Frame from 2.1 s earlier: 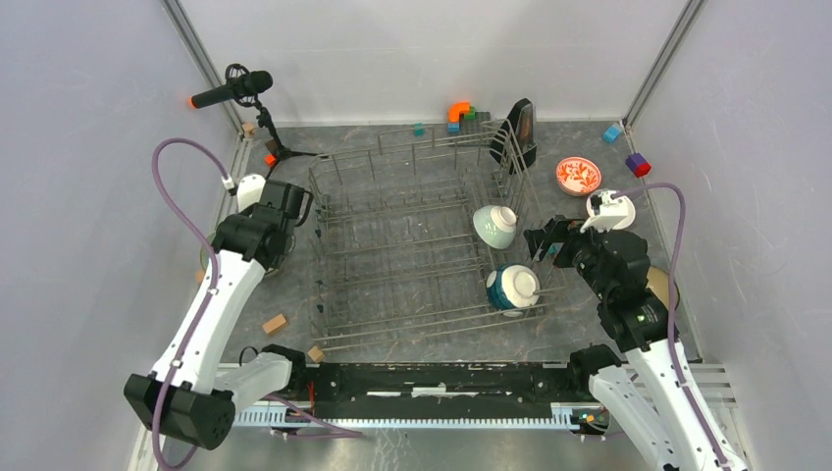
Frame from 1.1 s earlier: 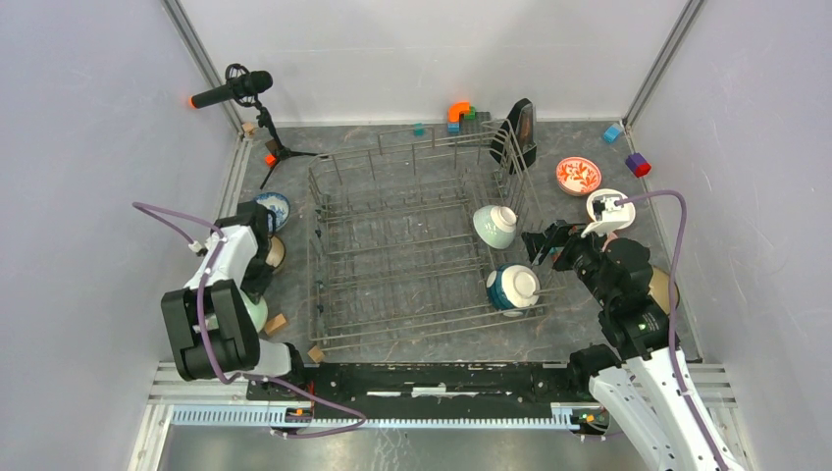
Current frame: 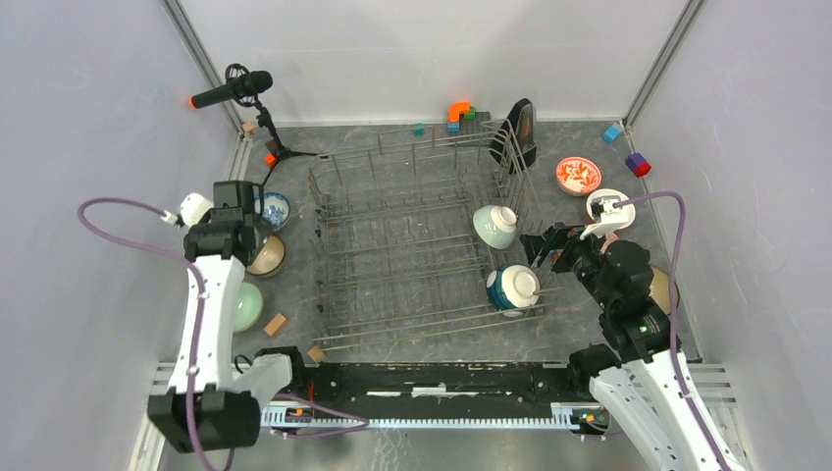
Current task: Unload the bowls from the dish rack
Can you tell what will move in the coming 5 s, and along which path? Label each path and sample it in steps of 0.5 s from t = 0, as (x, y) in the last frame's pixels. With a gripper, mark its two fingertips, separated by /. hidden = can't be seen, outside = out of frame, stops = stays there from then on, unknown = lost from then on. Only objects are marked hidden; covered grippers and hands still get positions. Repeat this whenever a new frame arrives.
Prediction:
pale green bowl: (494, 226) (494, 226) (494, 226) (495, 226) (495, 226) (497, 226) (501, 225) (503, 222) (504, 220) (503, 220) (503, 185)
robot's left gripper: (236, 270)/(259, 236) (310, 212)/(348, 193) (415, 208)/(449, 207) (469, 225)/(494, 218) (469, 229)/(493, 217) (473, 225)/(493, 214) (488, 217)/(498, 211) (502, 210)/(504, 208) (507, 216)/(510, 214) (511, 215)/(512, 215) (511, 180)/(511, 179)

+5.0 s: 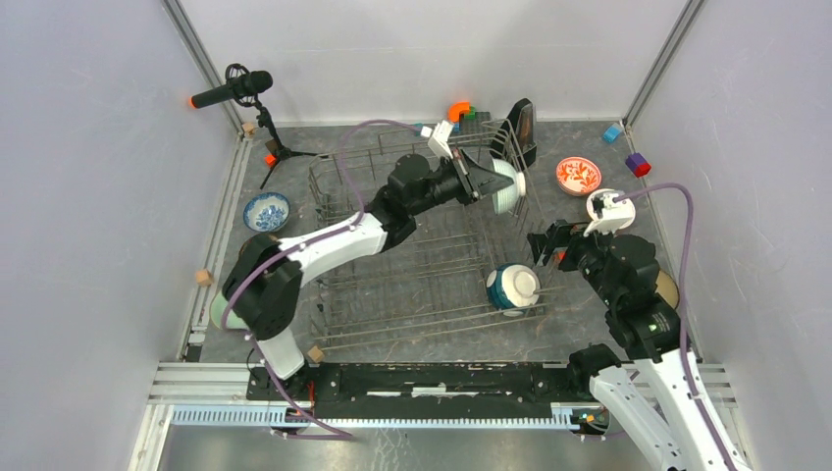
pale green bowl: (507, 186) (432, 174) (404, 238) (404, 257) (404, 272) (404, 272) (408, 273) (429, 258) (431, 252) (425, 253) (421, 253)
robot's left gripper: (512, 182)/(512, 182) (447, 195)/(448, 195) (411, 270)/(411, 270) (399, 296)/(399, 297) (397, 300)/(396, 301) (396, 299)/(396, 300) (402, 281)/(396, 304) (379, 238)/(398, 286) (382, 252)/(417, 254) (387, 246)/(403, 240) (396, 253)/(396, 253)
robot's right gripper: (529, 233)/(566, 229) (536, 201)/(575, 192) (450, 166)/(479, 144) (420, 252)/(443, 222) (423, 254)/(441, 233) (422, 253)/(426, 249) (423, 249)/(423, 249) (446, 235)/(446, 235) (454, 227)/(454, 227) (440, 233)/(440, 233) (438, 233)/(438, 233)

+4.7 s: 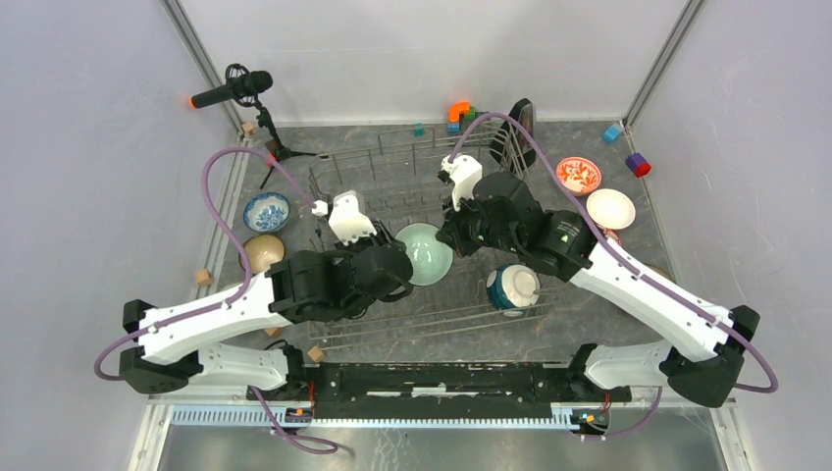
pale green bowl: (422, 254) (420, 252) (338, 223) (264, 240) (235, 302) (235, 304) hidden hidden hidden hidden hidden
robot's left gripper: (391, 248)/(402, 245) (393, 251)/(393, 251) (313, 230)/(313, 230) (244, 255)/(244, 255) (230, 286)/(230, 286) (218, 310)/(218, 310) (221, 319)/(221, 319) (228, 326)/(228, 326) stops
robot's right gripper: (439, 233)/(439, 233) (434, 233)/(438, 230) (432, 242)/(456, 221) (436, 263)/(457, 243) (444, 278)/(464, 257) (448, 286)/(467, 264) (448, 288)/(468, 267) (451, 289)/(471, 268) stops

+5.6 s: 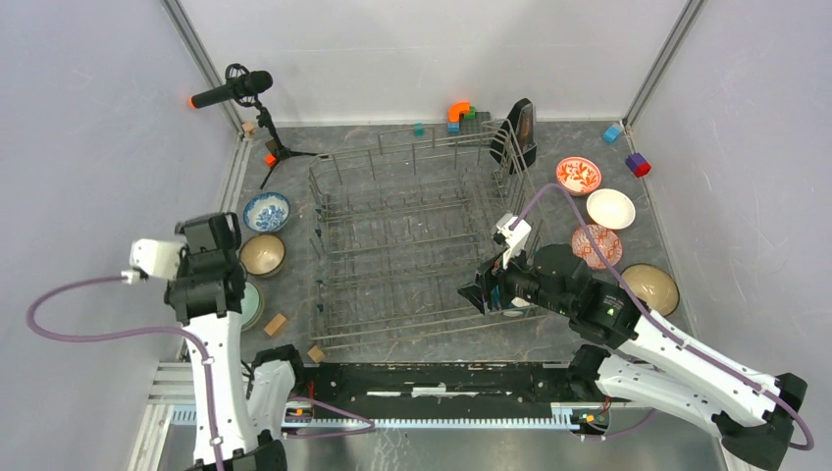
robot's left gripper: (209, 283)/(216, 242) (301, 201)/(340, 180) (404, 211)/(443, 210) (465, 261)/(501, 265) (481, 294)/(518, 292) (483, 300)/(518, 291) (492, 299)/(522, 291) stops
robot's right gripper: (458, 288)/(480, 266) (478, 244)/(509, 228) (527, 215)/(564, 211) (529, 231)/(565, 230) (531, 230)/(559, 229) (534, 227)/(556, 226) (527, 224)/(546, 222) stops

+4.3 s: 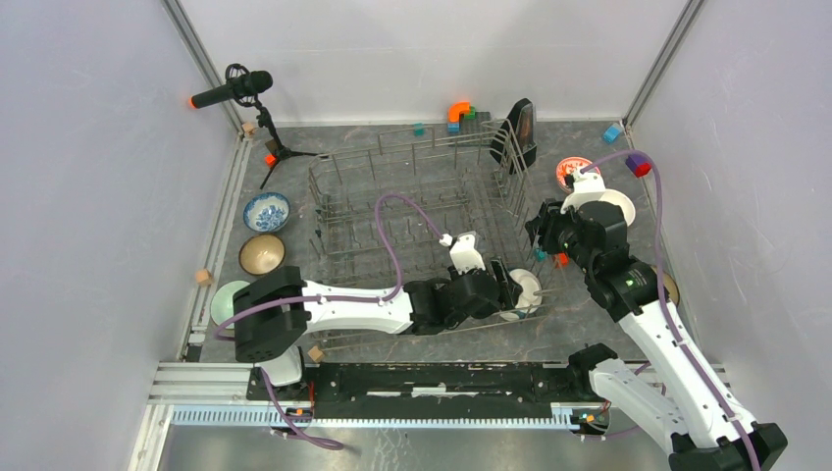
teal and white bowl: (517, 293) (519, 291) (521, 290) (520, 286) (514, 286) (495, 285) (481, 278) (463, 269) (446, 285) stops
robot's left gripper: (494, 293)/(521, 290) (496, 295)/(522, 293) (497, 296)/(523, 295) (497, 292)/(523, 295) (488, 283)/(515, 288) (473, 278)/(500, 281) (458, 266)/(485, 270) (452, 234)/(460, 236) (442, 229)/(443, 229) (420, 249)/(456, 270) (432, 257)/(461, 283)
robot's right gripper: (527, 224)/(544, 222) (527, 223)/(544, 222) (528, 223)/(545, 222) (528, 223)/(545, 222) (527, 223)/(544, 222) (526, 223)/(543, 222) (517, 224)/(543, 221) (512, 224)/(543, 219) (512, 223)/(543, 218) (507, 230)/(538, 224) (508, 231)/(539, 225)

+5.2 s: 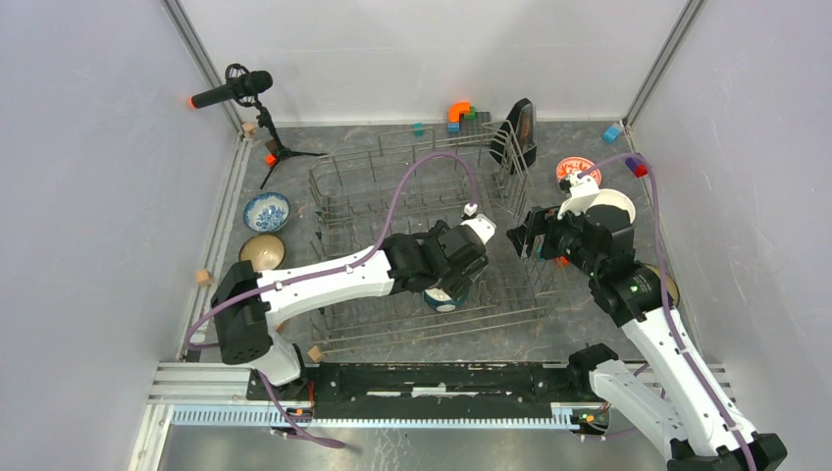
robot's left gripper: (433, 258)/(459, 281) (435, 263)/(456, 280) (434, 267)/(452, 281) (436, 270)/(436, 270) (421, 274)/(421, 274) (411, 285)/(412, 286) (412, 287)/(413, 288) (411, 292)/(412, 292) (416, 300)/(416, 300) (417, 303)/(418, 304) (419, 306)/(420, 306)
robot's right gripper: (508, 232)/(539, 225) (508, 232)/(538, 225) (508, 231)/(539, 224) (506, 215)/(536, 205) (450, 255)/(474, 242) (447, 286)/(473, 276) (437, 286)/(461, 281) (436, 281)/(459, 278) (434, 266)/(456, 267) (433, 259)/(451, 259) (435, 260)/(451, 260)

